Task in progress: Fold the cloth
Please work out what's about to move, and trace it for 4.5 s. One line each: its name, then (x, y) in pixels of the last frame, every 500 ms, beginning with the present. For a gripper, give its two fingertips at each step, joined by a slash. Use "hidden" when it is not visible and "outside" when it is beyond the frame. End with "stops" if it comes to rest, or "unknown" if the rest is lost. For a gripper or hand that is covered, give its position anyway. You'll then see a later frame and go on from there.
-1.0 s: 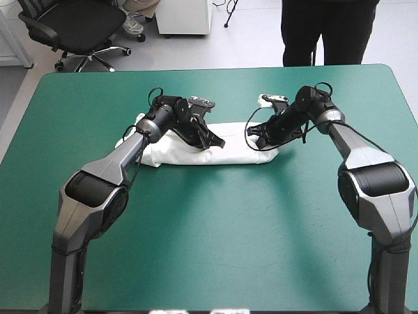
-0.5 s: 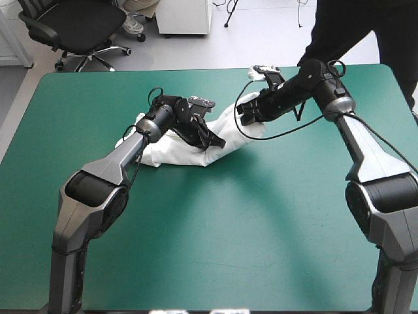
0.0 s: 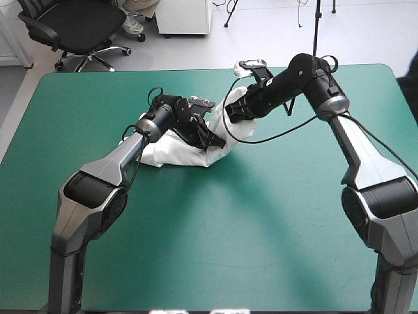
white cloth: (191, 135) (190, 136) (176, 140) (161, 144) (158, 145) (157, 145) (164, 145) (212, 146) (285, 150) (359, 154)
left gripper: (224, 146)/(222, 143) (171, 126)/(163, 120) (141, 161)/(130, 145) (111, 196)/(97, 172) (107, 201)/(92, 176) (110, 197)/(95, 175) (113, 194)/(98, 174) (115, 192)/(101, 172) (117, 185)/(104, 164) (118, 178)/(106, 156)
right gripper: (231, 120)/(230, 116) (227, 119)/(227, 115) (193, 125)/(195, 117) (159, 132)/(164, 119) (160, 138)/(164, 127) (171, 143)/(174, 137) (186, 148)/(188, 144) (229, 149)/(231, 145) (311, 160)/(312, 156) (392, 171)/(392, 167)

